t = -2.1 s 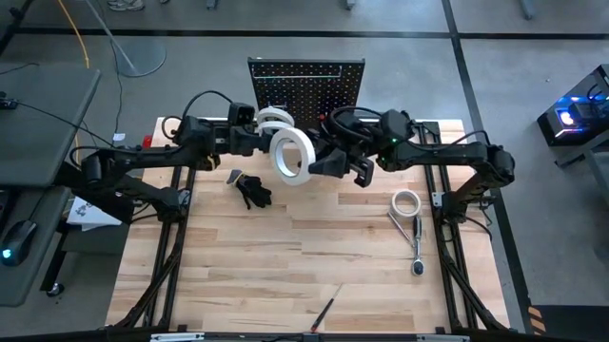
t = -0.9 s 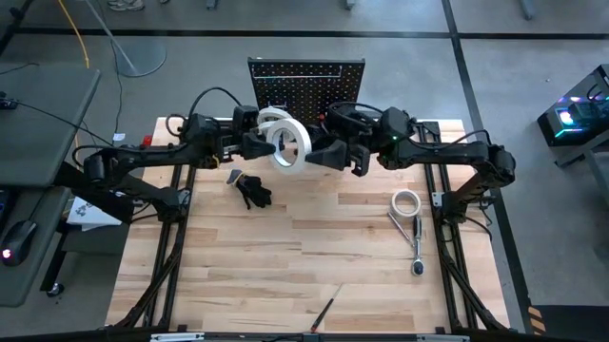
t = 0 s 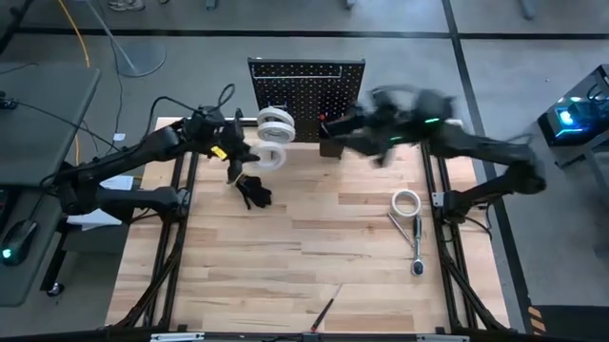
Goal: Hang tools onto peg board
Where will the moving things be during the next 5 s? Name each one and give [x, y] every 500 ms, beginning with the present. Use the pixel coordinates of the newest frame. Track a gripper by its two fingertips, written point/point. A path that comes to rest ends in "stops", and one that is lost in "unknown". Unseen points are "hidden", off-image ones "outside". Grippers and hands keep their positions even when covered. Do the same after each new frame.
white tape roll: [269, 156] [275, 142] [275, 133] stops
white tape roll: [405, 203] [405, 203] [405, 203] [405, 203] [405, 203] [405, 203] [405, 203] [405, 203] [404, 202] [389, 195] [343, 154]
robot's left gripper: [258, 155]/[259, 158] [265, 142]/[265, 146] [266, 132]/[266, 136] [264, 120]/[265, 130] [259, 117]/[263, 130] [255, 116]/[259, 130] [249, 122]/[255, 134] [266, 145]/[269, 156] [271, 149]/[274, 161] [269, 153]/[270, 165] [271, 138]/[272, 152]
robot's right gripper: [338, 138]/[331, 127] [347, 123]/[342, 112] [340, 124]/[337, 114] [341, 124]/[338, 114] [340, 125]/[337, 116] [337, 136]/[335, 126] [356, 197]/[363, 190] [387, 214]/[399, 212] [390, 205]/[402, 203] [384, 206]/[386, 205] [326, 163]/[326, 162]

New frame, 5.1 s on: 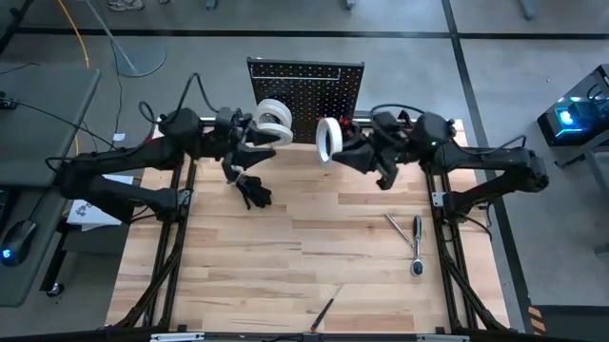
white tape roll: [328, 141] [302, 147] [292, 149] [286, 149] [281, 146] [277, 137] [271, 152] [272, 144] [273, 133] stops
robot's left gripper: [279, 138]/[276, 150] [288, 141]/[273, 144] [281, 147]/[262, 149] [285, 149]/[267, 150] [277, 146]/[273, 147] [272, 137]/[268, 138] [263, 154]/[262, 156] [265, 144]/[266, 147] [265, 126]/[265, 129] [262, 119]/[264, 130] [257, 125]/[261, 136]
robot's right gripper: [332, 154]/[331, 153] [320, 165]/[318, 163] [308, 165]/[306, 164] [297, 165]/[295, 163] [301, 161]/[294, 157] [334, 136]/[325, 125] [354, 114]/[351, 102] [343, 120]/[341, 110] [341, 123]/[340, 112] [341, 123]/[340, 113] [339, 133]/[339, 123]

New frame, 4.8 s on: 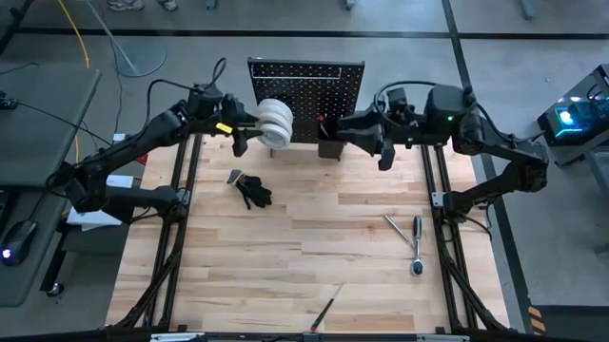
metal socket extension bar: [400, 230] [400, 230] [400, 230] [400, 230] [399, 228] [392, 221] [371, 221] hidden hidden hidden hidden
robot's left gripper: [259, 121]/[263, 132] [256, 133]/[259, 143] [252, 142]/[254, 151] [267, 156]/[268, 166] [277, 166]/[277, 176] [272, 154]/[272, 164] [265, 143]/[265, 154] stops
robot's right gripper: [339, 132]/[339, 122] [338, 140]/[339, 130] [371, 202]/[378, 196] [392, 228]/[400, 223] [390, 227]/[397, 222] [381, 217]/[381, 217] [356, 204]/[356, 204] [365, 234]/[372, 231] [364, 242]/[376, 240] [378, 239]/[379, 239] [369, 232]/[369, 232]

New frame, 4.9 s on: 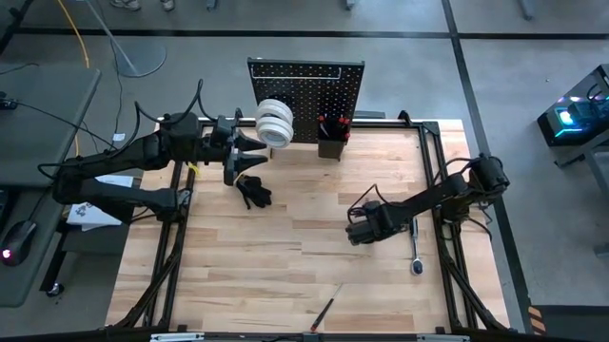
metal socket extension bar: hidden hidden hidden [353, 220] [360, 228] [370, 229] [373, 219] [370, 219] [375, 219] stops
robot's left gripper: [267, 146]/[267, 157] [266, 142]/[267, 153] [266, 141]/[267, 151] [266, 140]/[267, 151] [266, 141]/[267, 151] [266, 139]/[268, 149] [300, 172]/[300, 178] [346, 205]/[346, 205] [363, 211]/[363, 211] stops
robot's right gripper: [373, 233]/[373, 233] [365, 225]/[365, 225] [343, 216]/[349, 213] [337, 210]/[347, 204] [350, 218]/[350, 217] [349, 210]/[349, 210] [381, 224]/[381, 224] [387, 231]/[387, 231] [376, 227]/[376, 227] [375, 220]/[375, 220] [375, 219]/[375, 219]

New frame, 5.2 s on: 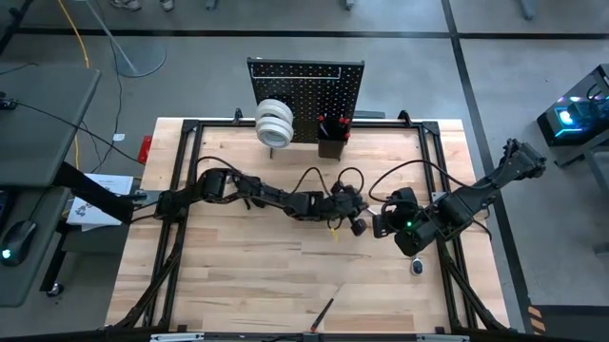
metal socket extension bar: [380, 219] [379, 217] [375, 212] [374, 212] [374, 212] [374, 212] [374, 212] [375, 209] [372, 202] [368, 194] [350, 173]
robot's left gripper: [366, 207]/[366, 207] [364, 201]/[364, 201] [359, 203]/[359, 203] [359, 204]/[359, 204] [366, 196]/[366, 196] [364, 201]/[364, 201] [365, 200]/[365, 200] [360, 191]/[360, 191] [338, 149]/[338, 149] [303, 131]/[303, 131] [270, 132]/[270, 132]
robot's right gripper: [376, 219]/[376, 219] [376, 218]/[376, 218] [375, 223]/[375, 223] [386, 230]/[386, 230] [381, 223]/[392, 216] [388, 225]/[397, 217] [380, 228]/[388, 221] [388, 222]/[388, 222] [383, 227]/[383, 227] [371, 229]/[371, 229] [357, 183]/[357, 183]

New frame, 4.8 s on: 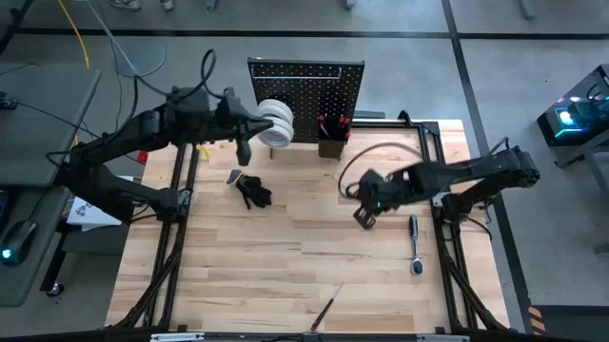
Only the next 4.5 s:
metal socket extension bar: [366, 190] [326, 147] [304, 122] [293, 121] [290, 124] [287, 125] [303, 128] [315, 128] [317, 127] [324, 131]
robot's left gripper: [274, 122]/[274, 122] [277, 148]/[277, 148] [285, 115]/[285, 121] [298, 119]/[295, 126] [297, 123]/[297, 124] [292, 121]/[292, 122] [300, 123]/[301, 124] [317, 127]/[318, 128] [314, 123]/[316, 125] [290, 138]/[295, 147]
robot's right gripper: [363, 207]/[363, 207] [339, 166]/[339, 166] [309, 141]/[309, 141] [298, 146]/[298, 146] [297, 150]/[297, 150] [305, 153]/[306, 151] [309, 124]/[317, 113] [305, 120]/[315, 109] [309, 116]/[309, 116] [335, 115]/[336, 115]

